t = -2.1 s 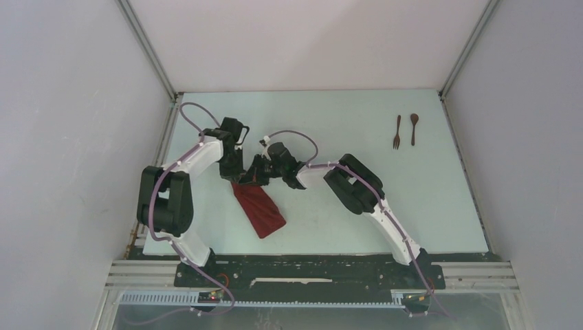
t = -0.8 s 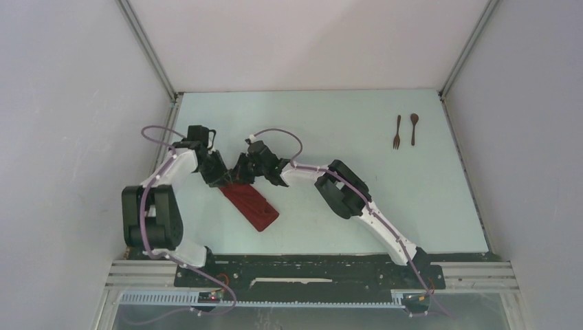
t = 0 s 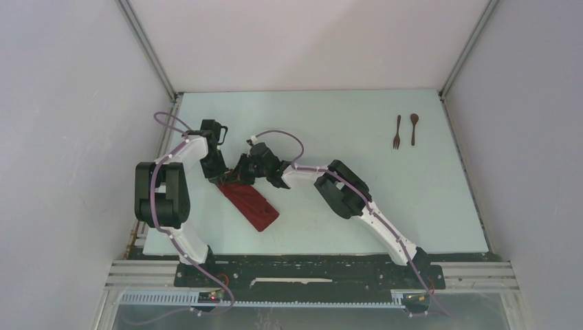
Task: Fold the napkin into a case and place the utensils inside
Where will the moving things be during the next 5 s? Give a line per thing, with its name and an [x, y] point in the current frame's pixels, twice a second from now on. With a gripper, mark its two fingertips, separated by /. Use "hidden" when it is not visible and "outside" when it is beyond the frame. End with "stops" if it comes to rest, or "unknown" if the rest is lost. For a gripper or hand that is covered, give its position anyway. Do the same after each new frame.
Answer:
robot's left gripper: [219, 184]/[221, 183] [225, 181]/[225, 181] [225, 188]/[227, 187] [220, 177]/[227, 173] [218, 183]/[218, 183] [219, 182]/[219, 182] [220, 184]/[220, 184] [225, 183]/[225, 183] stops
robot's right gripper: [226, 182]/[226, 182] [225, 183]/[225, 183] [226, 183]/[226, 183] [226, 184]/[226, 184] [225, 185]/[227, 186] [226, 187]/[227, 188] [225, 188]/[225, 188] [225, 189]/[225, 189] [231, 190]/[235, 190] [248, 199]/[261, 181] [257, 210]/[262, 198]

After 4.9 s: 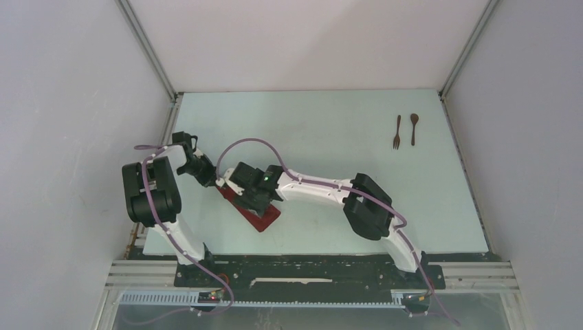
dark red napkin: [249, 201] [249, 201] [249, 201] [247, 203] [245, 203] [247, 202] [247, 203] [246, 202] [248, 202] [257, 205] [273, 211]
robot's left gripper: [226, 184]/[226, 184] [214, 180]/[219, 175] [229, 222]/[230, 220] [243, 214]/[243, 214] [239, 217]/[239, 216] [238, 190]/[238, 190] [239, 202]/[239, 202] [240, 202]/[240, 202] [239, 202]/[239, 202] [214, 172]/[227, 160] [264, 188]/[277, 202]
robot's right gripper: [257, 211]/[264, 197] [258, 204]/[260, 199] [258, 204]/[258, 204] [251, 212]/[251, 212] [253, 215]/[253, 215] [252, 215]/[252, 215] [241, 219]/[254, 205] [240, 223]/[248, 205] [247, 213]/[248, 212] [262, 214]/[262, 214] [290, 222]/[290, 222]

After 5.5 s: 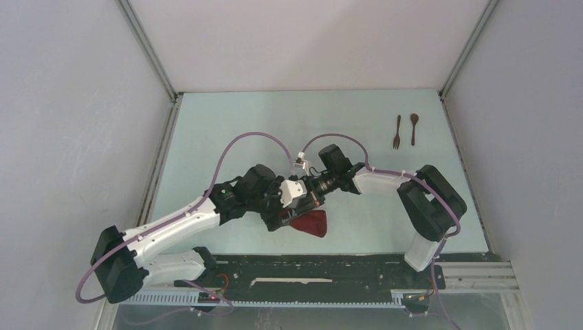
dark red napkin: [291, 218] [291, 218] [291, 219] [293, 214] [296, 205] [301, 160] [269, 138] [252, 137] [252, 139] stops
robot's left gripper: [281, 202]/[289, 222] [290, 202]/[295, 222] [294, 211]/[296, 226] [294, 217]/[294, 217] [297, 202]/[297, 202] [302, 149]/[302, 149] [263, 127]/[263, 127] [212, 132]/[219, 122] [258, 142]/[265, 137] [252, 155]/[259, 148] [259, 160]/[264, 153]
robot's right gripper: [294, 214]/[294, 214] [295, 215]/[295, 215] [295, 215]/[295, 215] [296, 215]/[296, 215] [340, 163]/[348, 167] [357, 171]/[367, 175] [355, 178]/[366, 182] [348, 184]/[359, 187] [345, 187]/[356, 189] [338, 189]/[349, 190] [335, 187]/[347, 189]

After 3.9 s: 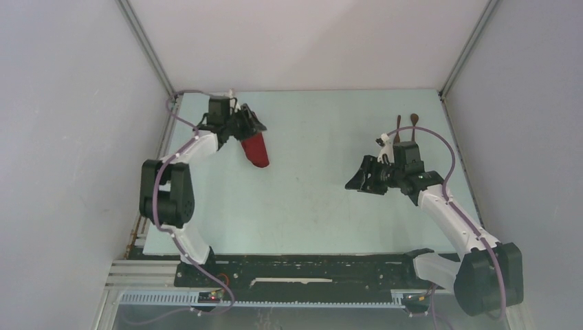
robot's left gripper: [256, 132]/[264, 128] [252, 159]/[259, 152] [258, 154]/[264, 146] [253, 126]/[258, 119] [256, 124]/[257, 113] [249, 108]/[251, 97] [242, 107]/[245, 95] [243, 114]/[245, 102] [242, 117]/[244, 104] [235, 106]/[239, 93] [246, 127]/[269, 125]
robot's right gripper: [346, 187]/[356, 189] [340, 188]/[350, 190] [335, 187]/[347, 189] [334, 187]/[347, 189] [332, 182]/[345, 185] [314, 183]/[329, 185] [258, 151]/[271, 153] [238, 159]/[248, 163] [234, 159]/[244, 162] [236, 160]/[248, 164] [344, 125]/[368, 124]

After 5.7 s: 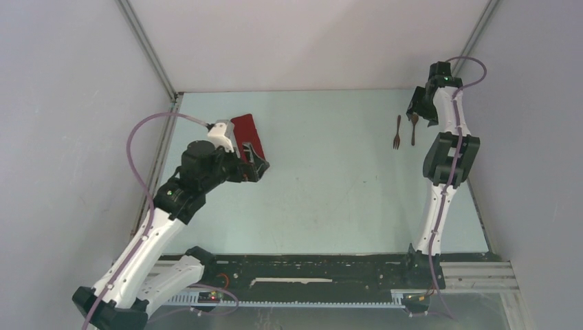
wooden spoon: [414, 128] [414, 128] [412, 130] [410, 134] [375, 128] [292, 147] [282, 152] [280, 156] [271, 150] [251, 134] [241, 126]
robot's left gripper: [244, 161]/[267, 163] [255, 170]/[276, 171] [257, 166]/[278, 167] [260, 164]/[281, 164] [275, 163]/[287, 153] [284, 155]/[293, 146] [275, 151]/[282, 143] [276, 148]/[281, 142] [276, 146]/[278, 143] [243, 122]/[247, 119] [234, 114]/[238, 112]
robot's right gripper: [411, 120]/[428, 125] [407, 128]/[420, 132] [414, 129]/[414, 129] [412, 135]/[412, 135] [395, 124]/[395, 124] [290, 146]/[290, 146] [281, 152]/[281, 152] [279, 155]/[279, 155] [277, 155]/[277, 155] [309, 150]/[315, 154] [327, 180]/[335, 183]

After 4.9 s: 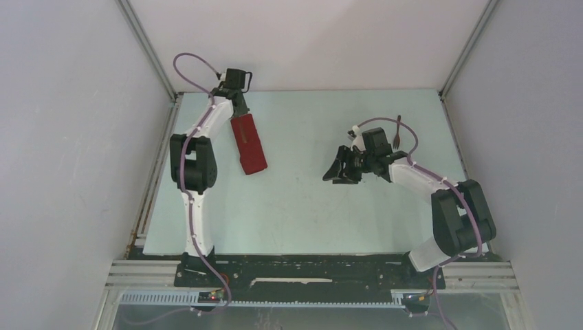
wooden spoon: [241, 125] [240, 128] [241, 133] [244, 142] stops
wooden fork: [397, 133] [397, 133] [397, 133] [397, 133] [397, 133] [397, 133] [397, 133] [397, 133] [394, 133] [370, 139] [293, 153]
robot's left gripper: [236, 115]/[240, 113] [234, 115]/[238, 114] [237, 123]/[241, 122] [241, 137]/[244, 136] [243, 141]/[246, 140] [230, 132]/[245, 128] [244, 153]/[262, 148] [247, 159]/[263, 155] [247, 158]/[264, 154] [244, 155]/[261, 150] [251, 162]/[263, 154]
robot's right gripper: [324, 178]/[332, 181] [329, 177]/[337, 181] [330, 177]/[337, 180] [329, 181]/[336, 184] [328, 184]/[335, 186] [348, 157]/[366, 160] [397, 133]/[417, 138] [391, 138]/[406, 141] [395, 143]/[398, 143] [376, 149]/[378, 149] [309, 166]/[310, 164]

